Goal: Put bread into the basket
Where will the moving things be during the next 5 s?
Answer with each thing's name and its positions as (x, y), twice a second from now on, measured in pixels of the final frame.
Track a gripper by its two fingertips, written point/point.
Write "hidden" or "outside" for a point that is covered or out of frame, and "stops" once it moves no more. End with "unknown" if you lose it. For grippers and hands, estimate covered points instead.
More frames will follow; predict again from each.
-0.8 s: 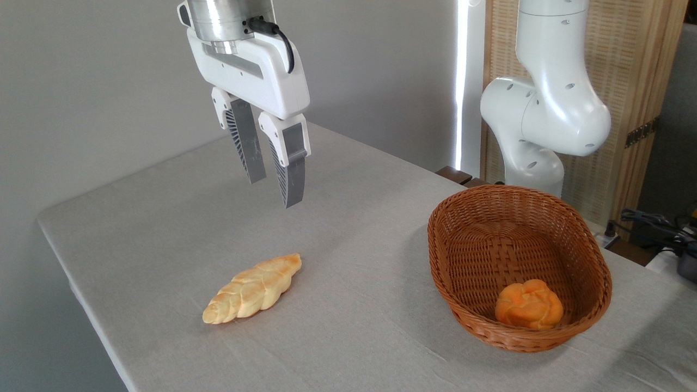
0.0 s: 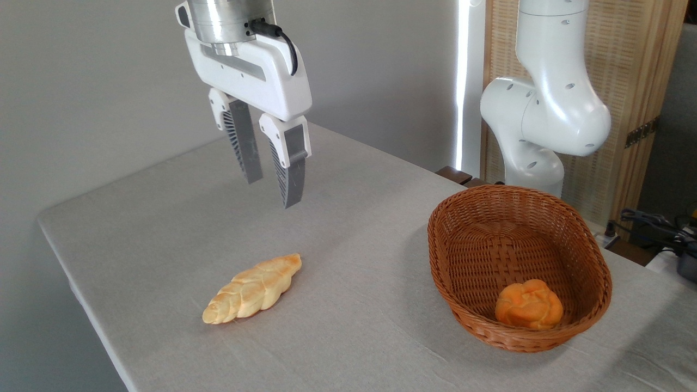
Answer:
long braided bread: (253, 290) (253, 290) (253, 290) (253, 290) (250, 291) (250, 292) (251, 292) (251, 292) (257, 275) (318, 189) (386, 159)
white two-finger gripper: (256, 181)/(293, 205) (250, 222)/(286, 246) (247, 253)/(282, 276) (249, 260)/(282, 284) (239, 268)/(272, 293) (241, 274)/(273, 298) (245, 276)/(271, 297) (248, 277)/(268, 294) (254, 261)/(272, 273) (315, 173)/(334, 181) (381, 142)/(404, 152)

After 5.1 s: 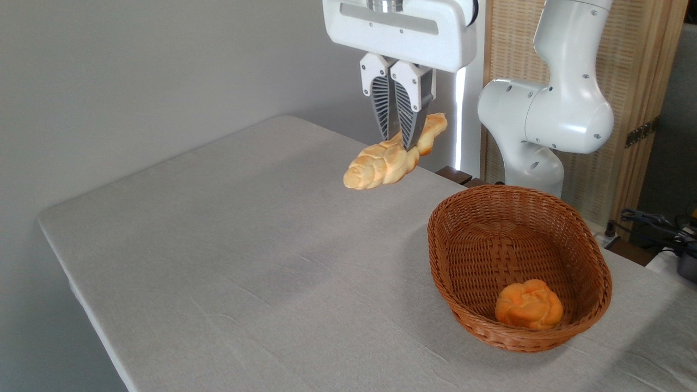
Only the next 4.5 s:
long braided bread: (393, 156) (436, 139) (455, 138) (463, 185) (470, 232) stops
white two-finger gripper: (388, 139)/(411, 149) (430, 125)/(451, 135) (449, 124)/(469, 135) (431, 128)/(467, 143) (413, 132)/(465, 151) (298, 171)/(342, 201) (255, 181)/(293, 208) (256, 186)/(296, 212) stops

